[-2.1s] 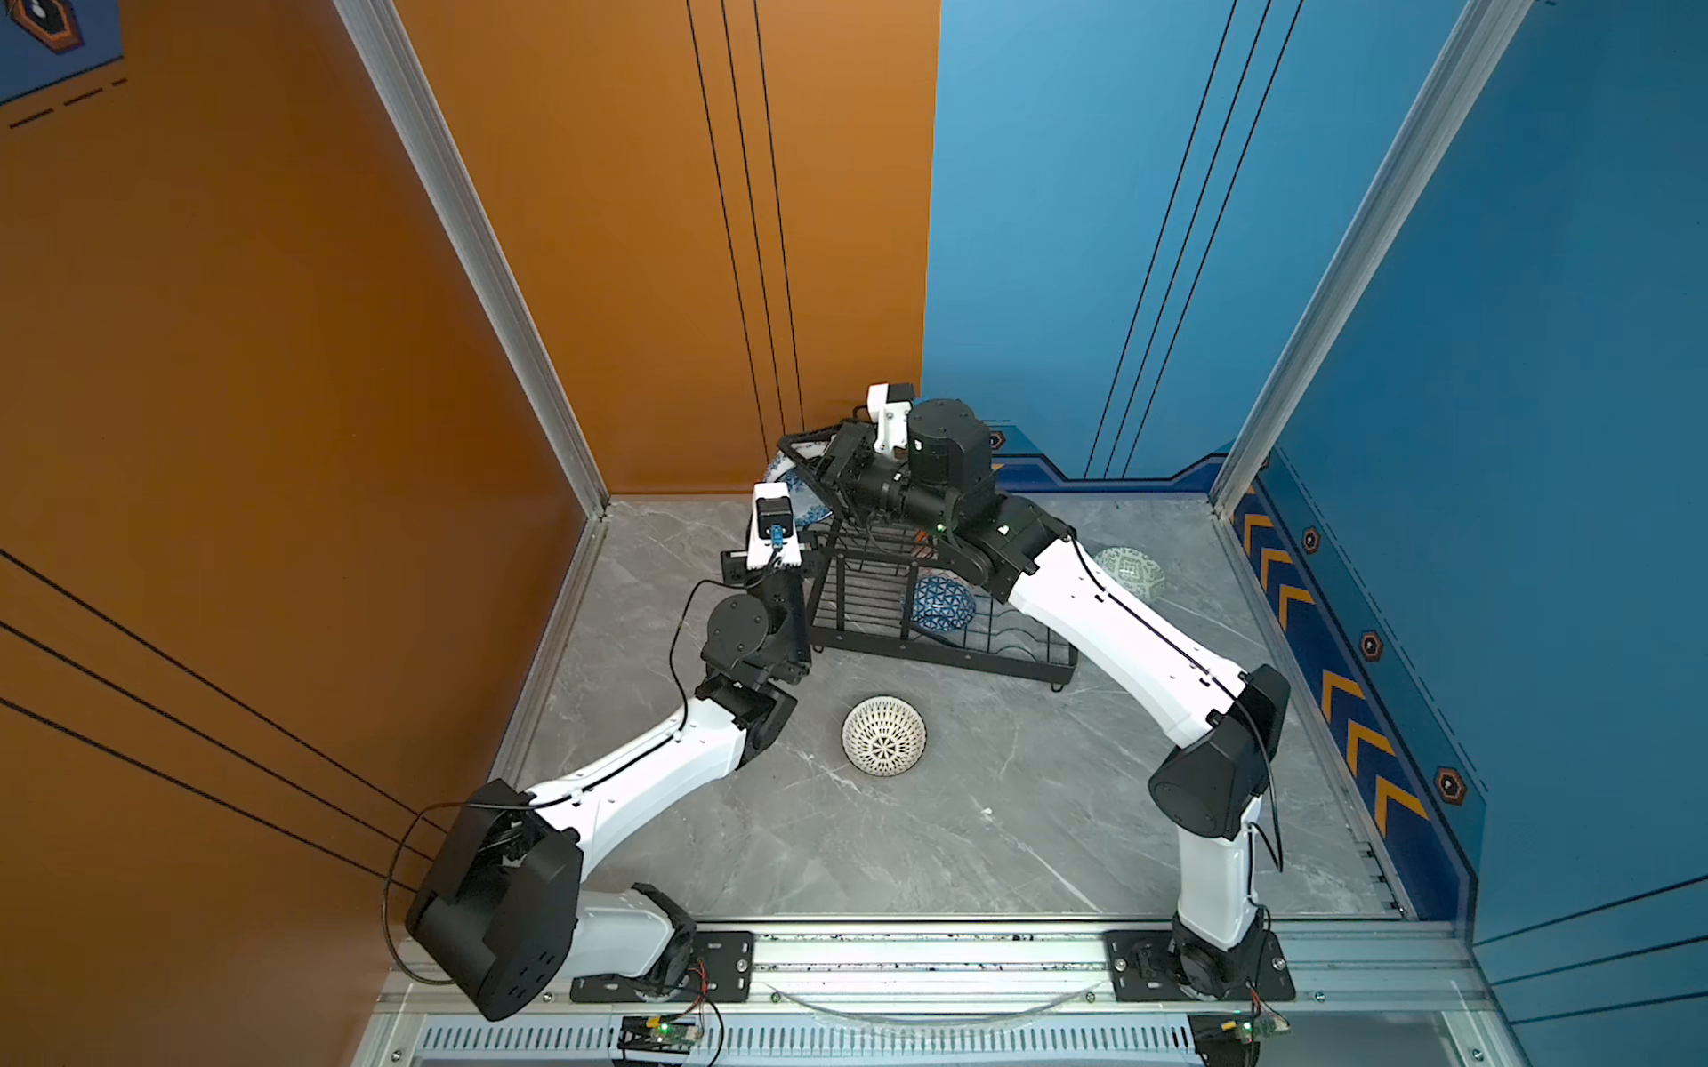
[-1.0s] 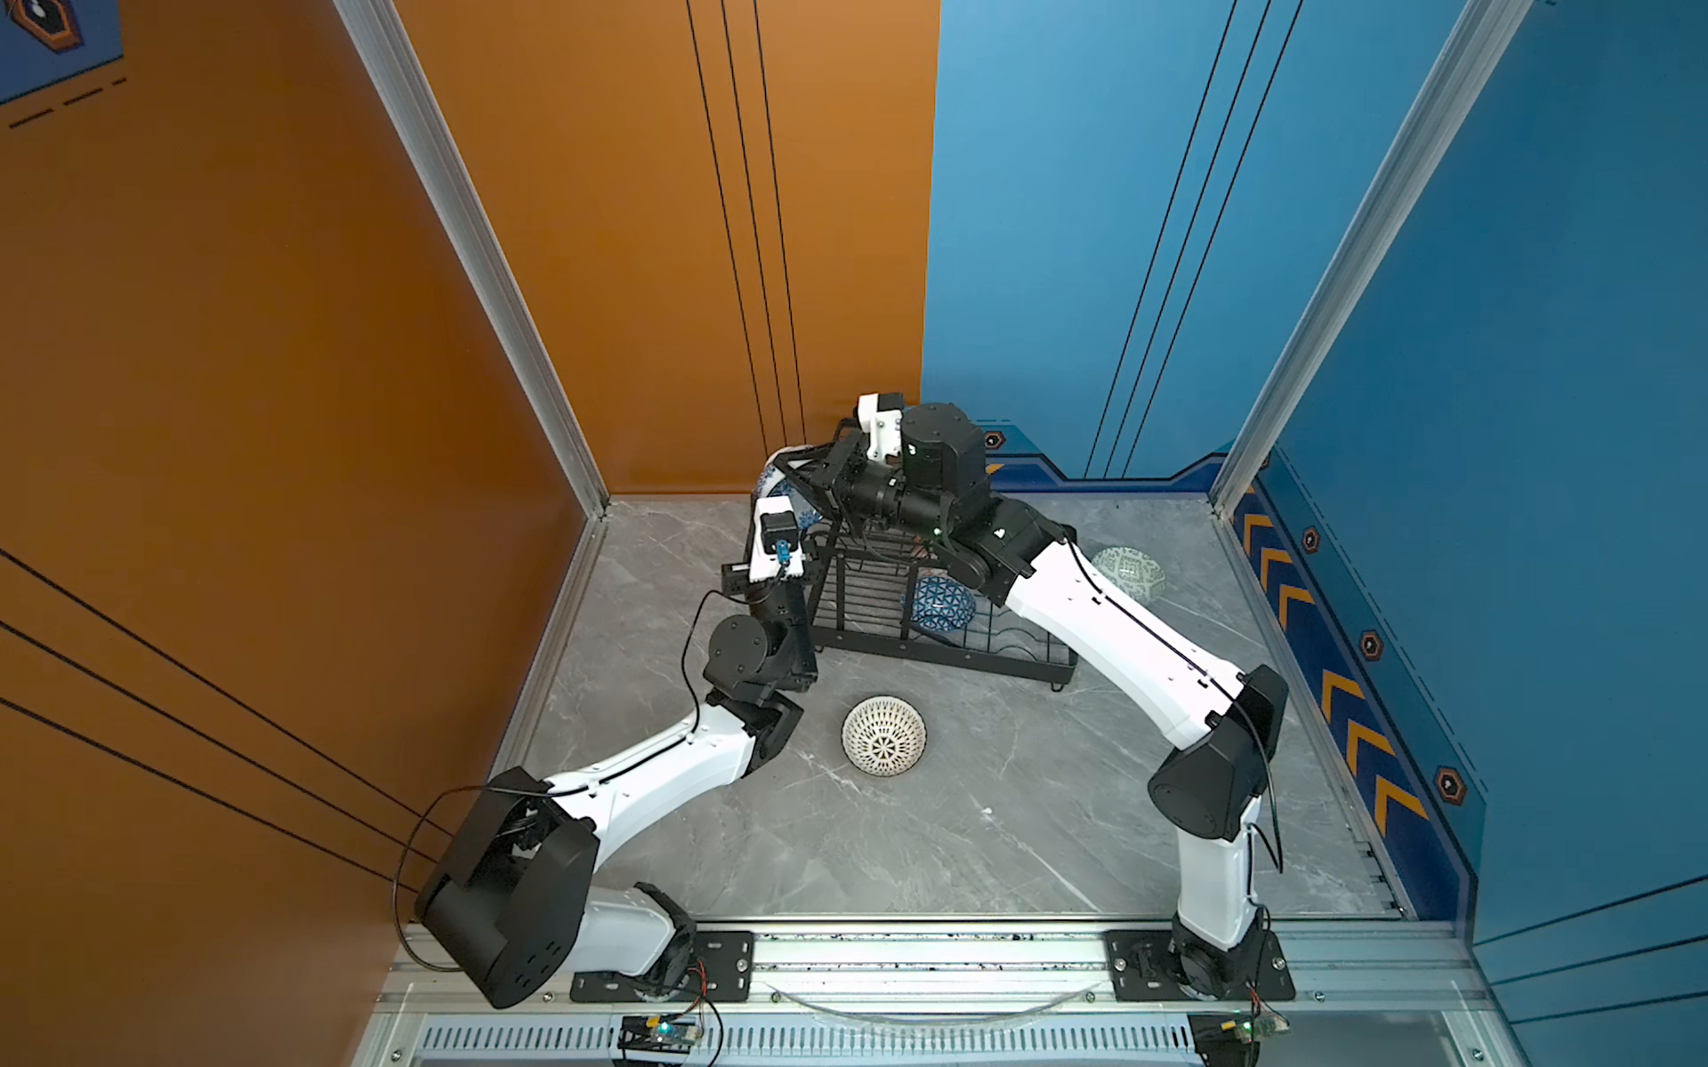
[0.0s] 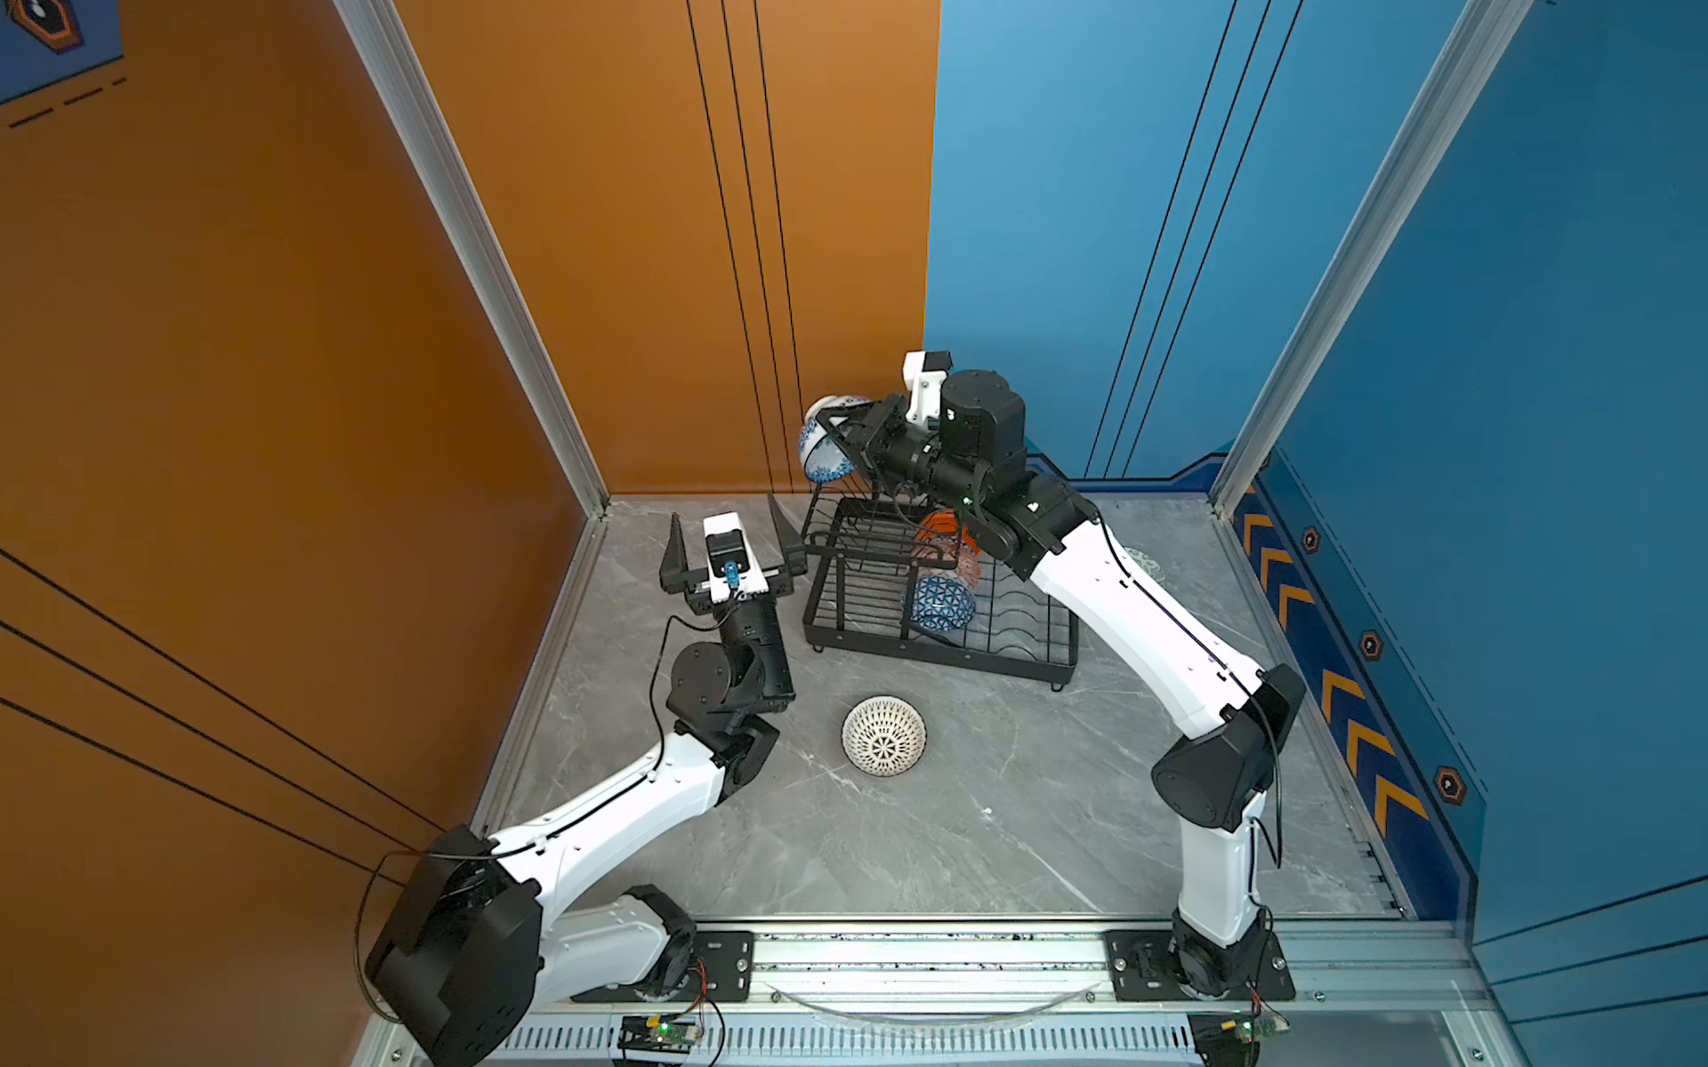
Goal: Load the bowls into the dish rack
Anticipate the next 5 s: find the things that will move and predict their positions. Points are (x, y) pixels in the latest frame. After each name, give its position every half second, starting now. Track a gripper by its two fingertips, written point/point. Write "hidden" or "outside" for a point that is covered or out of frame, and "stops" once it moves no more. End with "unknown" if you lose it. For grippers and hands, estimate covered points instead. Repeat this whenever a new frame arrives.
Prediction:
blue and white floral bowl: (833, 440) (897, 443) (1035, 435) (1039, 470) (1043, 505) (1028, 533) stops
robot's left gripper: (680, 514)/(769, 497) (686, 518)/(773, 503) (783, 490)/(861, 492) (872, 492)/(942, 514) (905, 503)/(970, 527) (922, 510)/(984, 533) stops
robot's right gripper: (818, 417)/(820, 420) (884, 418)/(886, 421) (1029, 409)/(1030, 413) (1073, 466)/(1074, 470) (1048, 485)/(1048, 488) (1028, 507)/(1029, 509) (1018, 523)/(1019, 525) stops

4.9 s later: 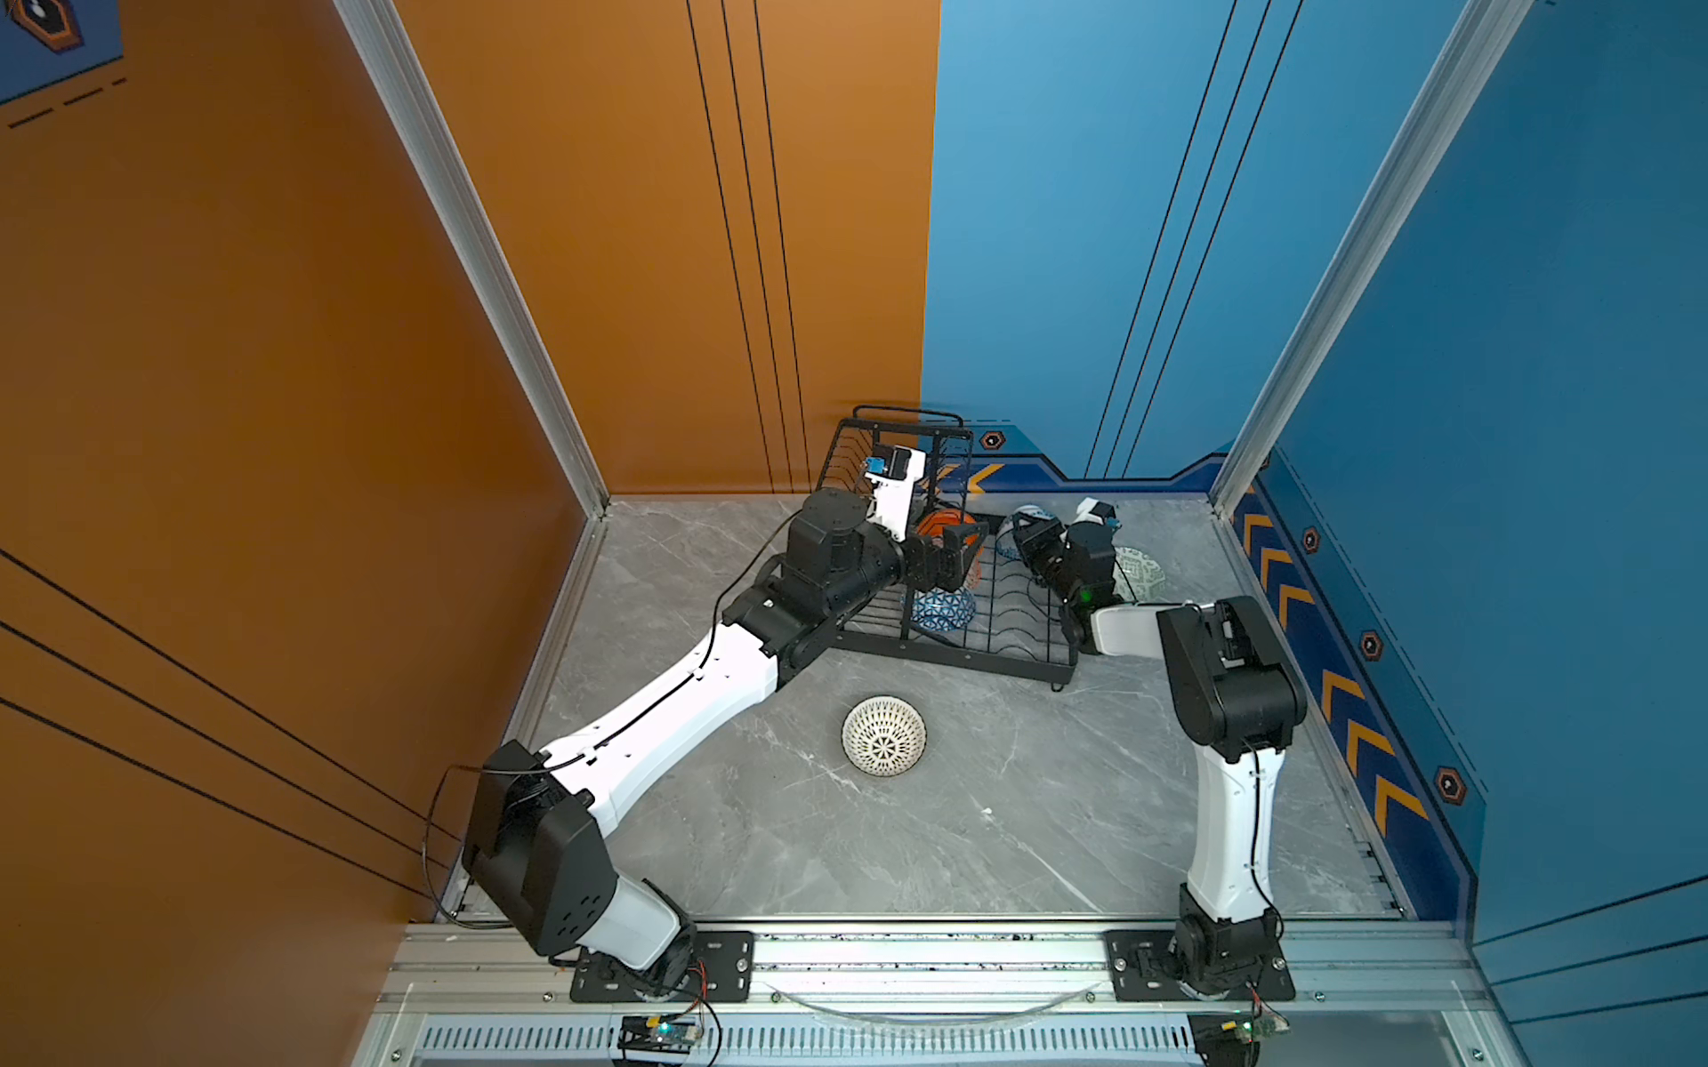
robot's left gripper: (923, 505)/(985, 528) (923, 505)/(985, 528) (923, 506)/(985, 528) (922, 509)/(984, 531) (922, 509)/(984, 531) (918, 508)/(980, 529) (832, 538)/(894, 539) (783, 683)/(842, 668) (810, 746)/(867, 736) (833, 740)/(861, 738) (843, 738)/(849, 738)
robot's right gripper: (1016, 516)/(1017, 518) (1012, 526)/(1012, 528) (1012, 527)/(1012, 530) (1008, 528)/(1013, 538) (1007, 522)/(1016, 543) (1006, 496)/(1027, 540) (1022, 487)/(1048, 533) (1014, 528)/(1064, 560) (994, 613)/(1056, 623) stops

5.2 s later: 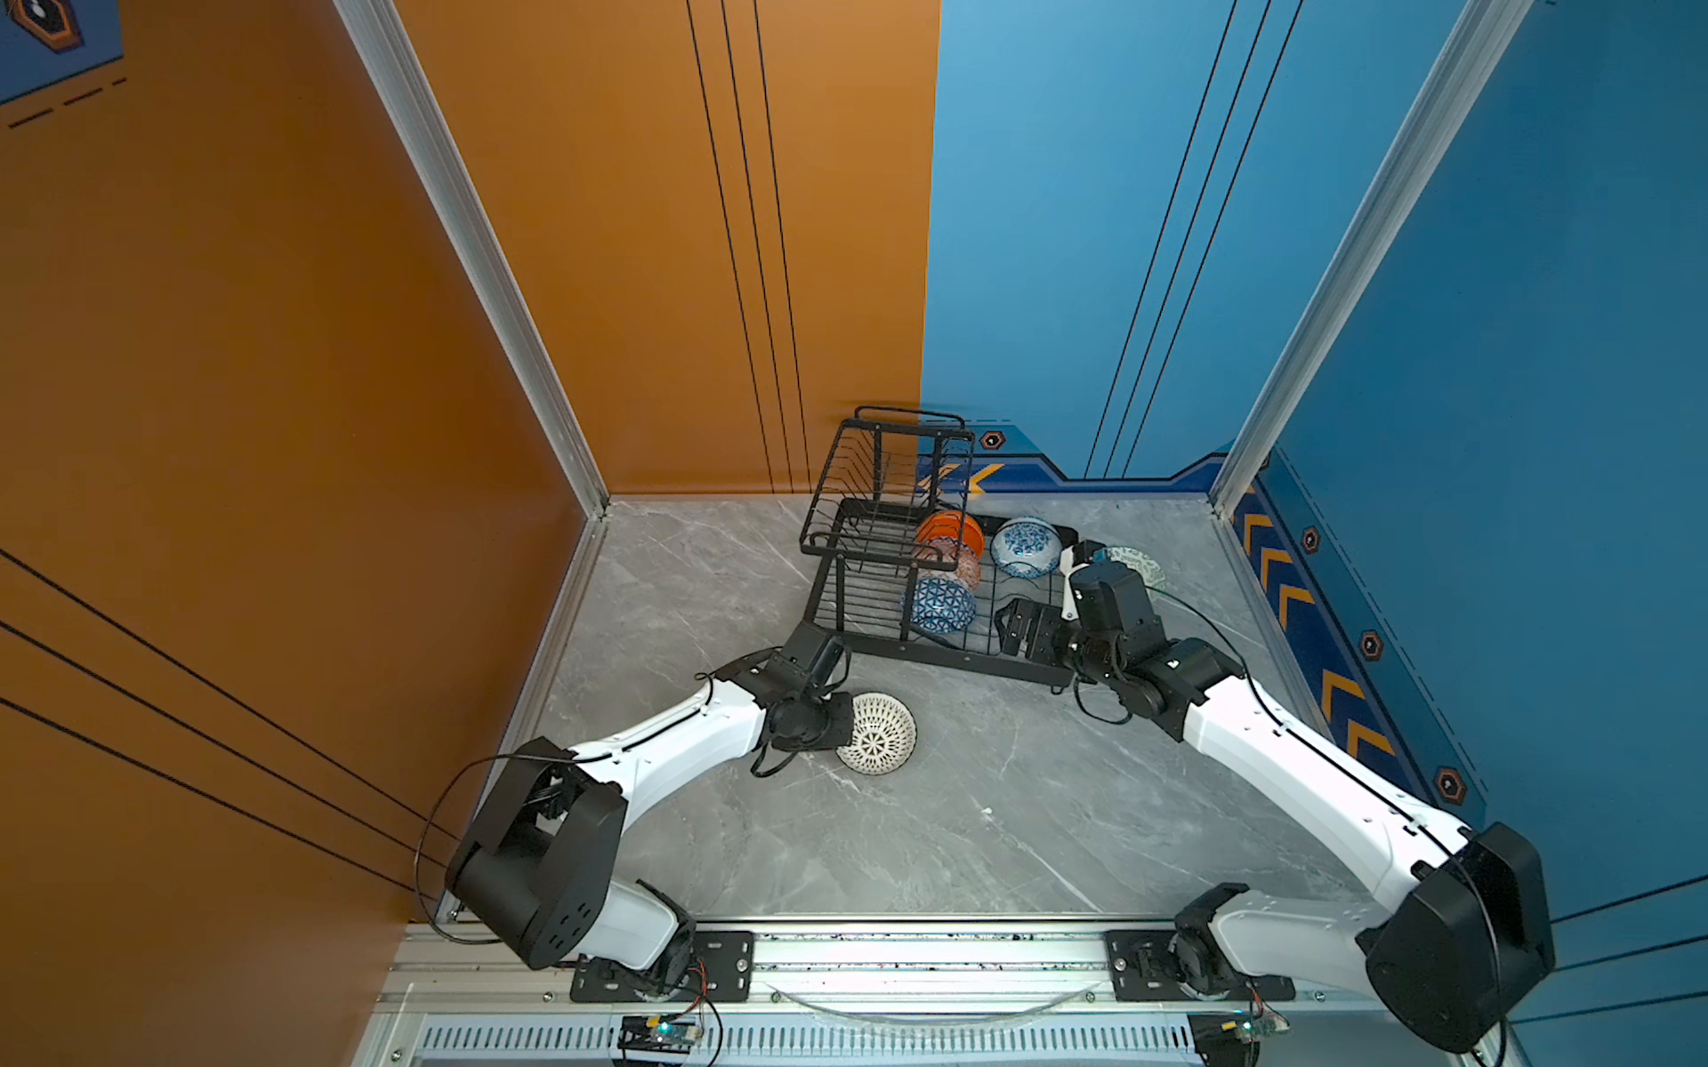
white lattice-patterned bowl: (875, 731) (846, 694) (801, 624) (783, 518) (798, 485) (813, 493) (819, 498) (815, 495) (820, 489) (837, 481) (911, 450)
robot's left gripper: (837, 732)/(841, 732) (808, 698)/(812, 697) (760, 631)/(765, 630) (738, 525)/(744, 524) (752, 496)/(758, 495) (772, 499)/(778, 498) (780, 502)/(786, 502) (777, 506)/(784, 506) (768, 509)/(796, 507) (710, 515)/(798, 500) (703, 523)/(789, 512)
robot's right gripper: (997, 618)/(1059, 631) (991, 610)/(1052, 626) (937, 546)/(997, 563) (852, 459)/(898, 489) (815, 451)/(845, 485) (796, 438)/(820, 469) (801, 451)/(812, 467) (799, 463)/(803, 469) (806, 468)/(809, 472) (819, 463)/(821, 465) (872, 427)/(874, 430)

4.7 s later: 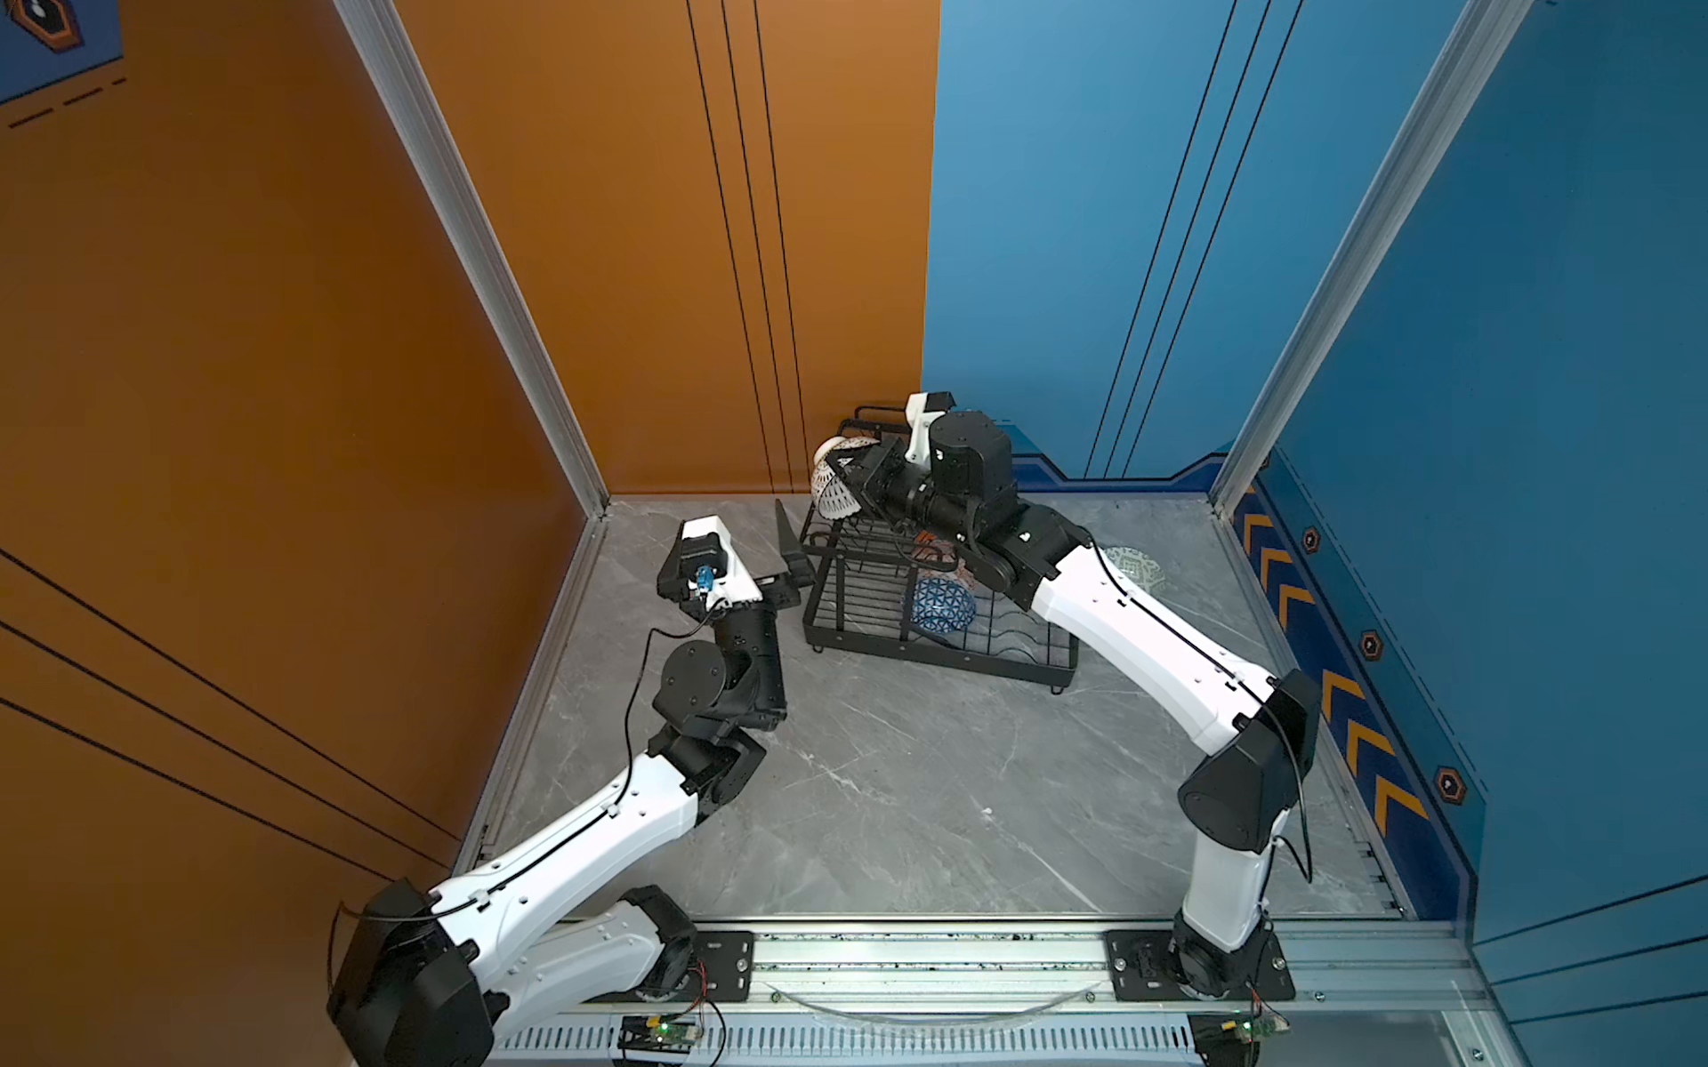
white lattice-patterned bowl: (843, 477) (955, 432) (1059, 499) (1042, 539) (1033, 551) (1027, 560) (1023, 567) (1022, 573) stops
robot's left gripper: (691, 523)/(780, 504) (739, 506)/(820, 504) (829, 501)/(899, 509) (859, 501)/(927, 511) (885, 497)/(950, 510) stops
robot's right gripper: (831, 456)/(833, 459) (942, 414)/(944, 416) (1052, 477)/(1053, 480) (1045, 517)/(1045, 519) (1034, 534)/(1034, 536) (1019, 545)/(1020, 548) (1020, 549)/(1020, 552) (1016, 554)/(1017, 556) (1013, 563)/(1014, 565) stops

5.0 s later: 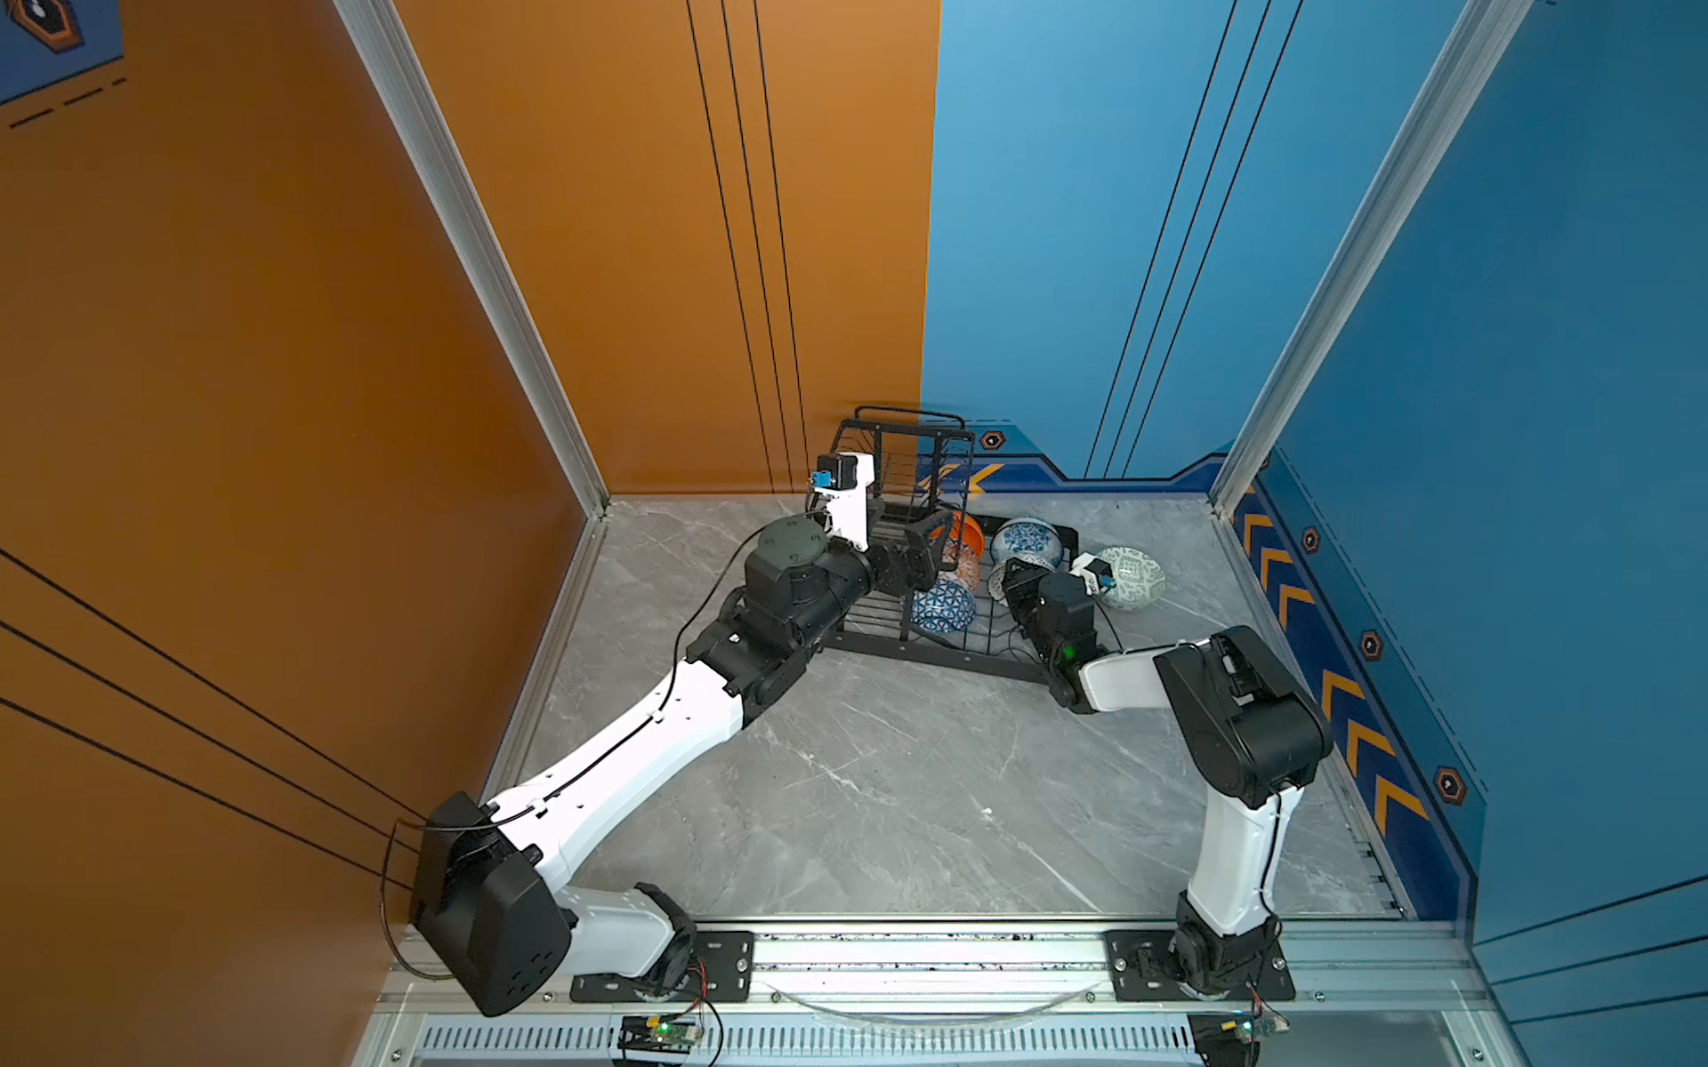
pale green patterned bowl: (1124, 576) (1124, 576) hidden (1124, 576) (1124, 576) (1124, 576) (1124, 576) (1118, 579) (1140, 558) (1071, 538) (1001, 517)
robot's left gripper: (886, 504)/(952, 518) (886, 504)/(952, 519) (875, 512)/(941, 525) (920, 507)/(987, 522) (942, 533)/(1009, 552) (971, 538)/(1037, 561) (968, 546)/(1034, 571) (967, 546)/(1033, 570) (960, 542)/(1027, 565) (903, 518)/(973, 529) (892, 524)/(961, 531)
robot's right gripper: (1011, 560)/(1015, 571) (1016, 540)/(1024, 565) (1025, 507)/(1043, 553) (1140, 520)/(1170, 575) (1142, 590)/(1169, 631) (1136, 591)/(1155, 618) (1139, 598)/(1149, 612) (1142, 608)/(1143, 609) (1160, 587)/(1161, 589) (1118, 513)/(1121, 515) (1041, 498)/(1043, 499)

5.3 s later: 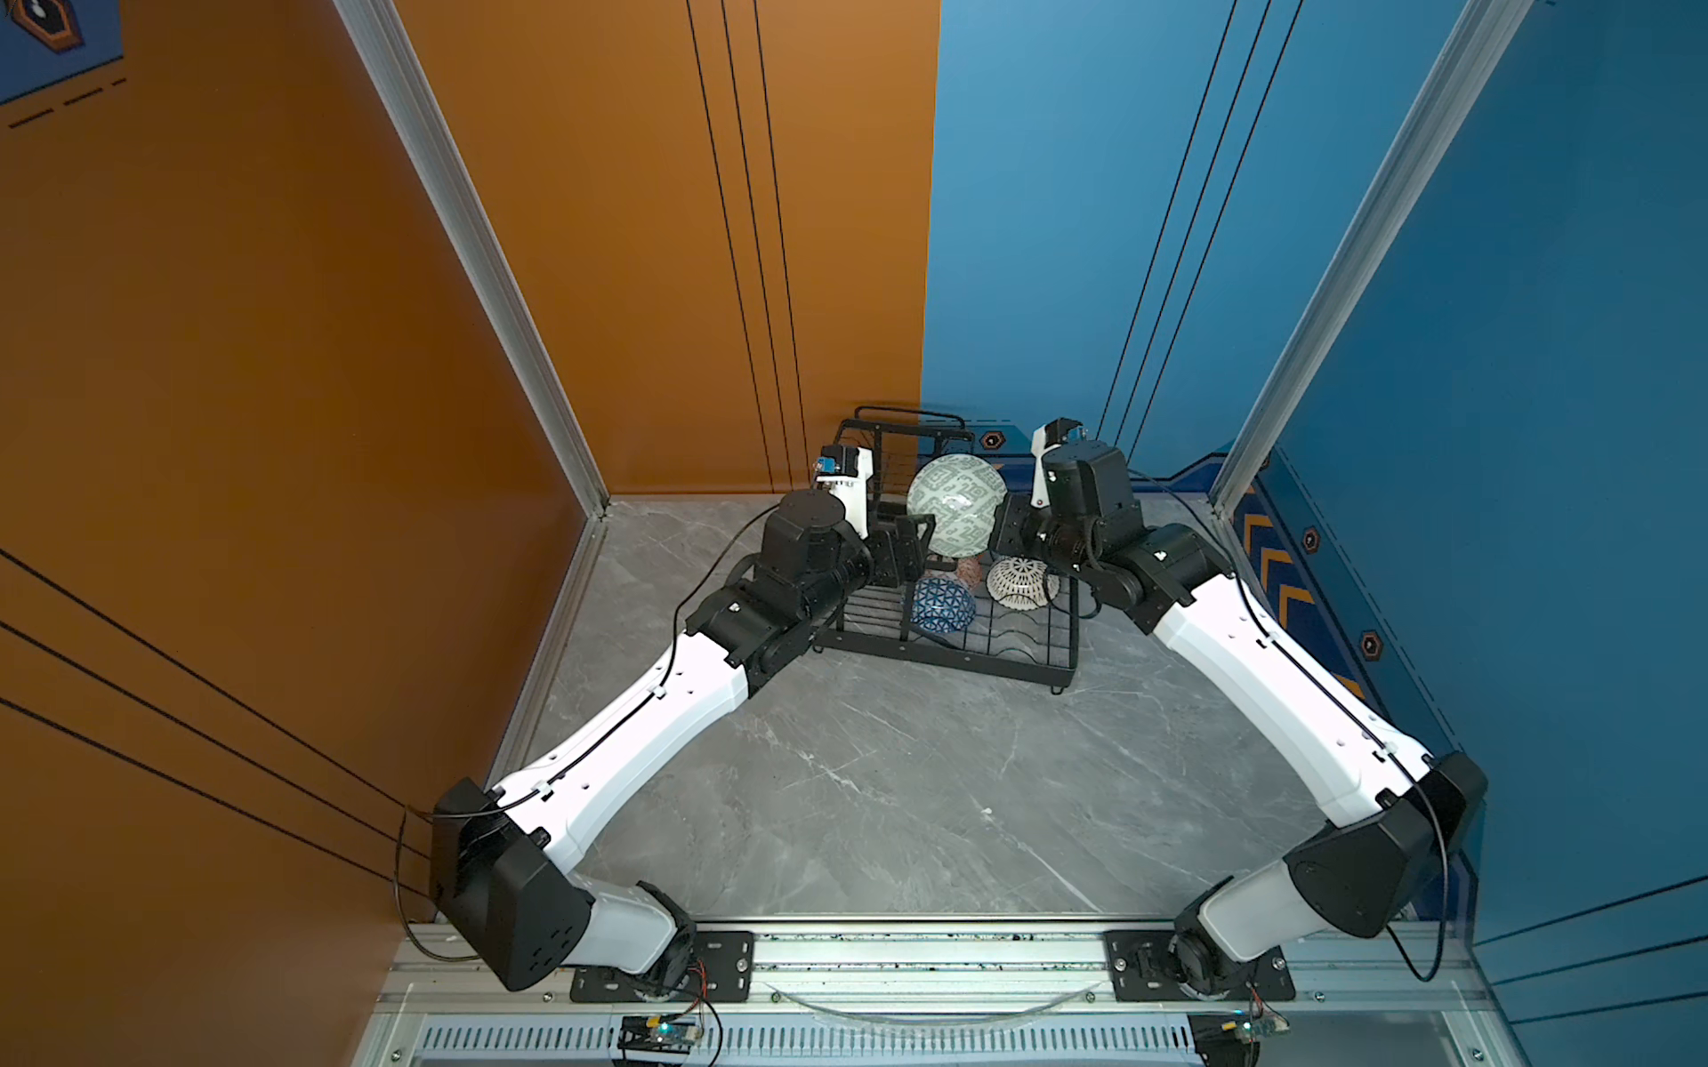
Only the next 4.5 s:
pale green patterned bowl: (955, 504) (931, 505) (911, 507) (882, 509) (856, 503) (849, 494) stops
robot's left gripper: (877, 517)/(931, 519) (869, 513)/(908, 511) (878, 509)/(892, 507) (860, 518)/(867, 517) (808, 493)/(816, 492) stops
robot's right gripper: (998, 511)/(1001, 512) (976, 514)/(978, 514) (954, 509)/(957, 510) (937, 497)/(969, 503) (915, 437)/(942, 466) (869, 433)/(886, 466) (864, 437)/(880, 470) (848, 453)/(862, 481) (837, 454)/(846, 473) (825, 470)/(826, 474)

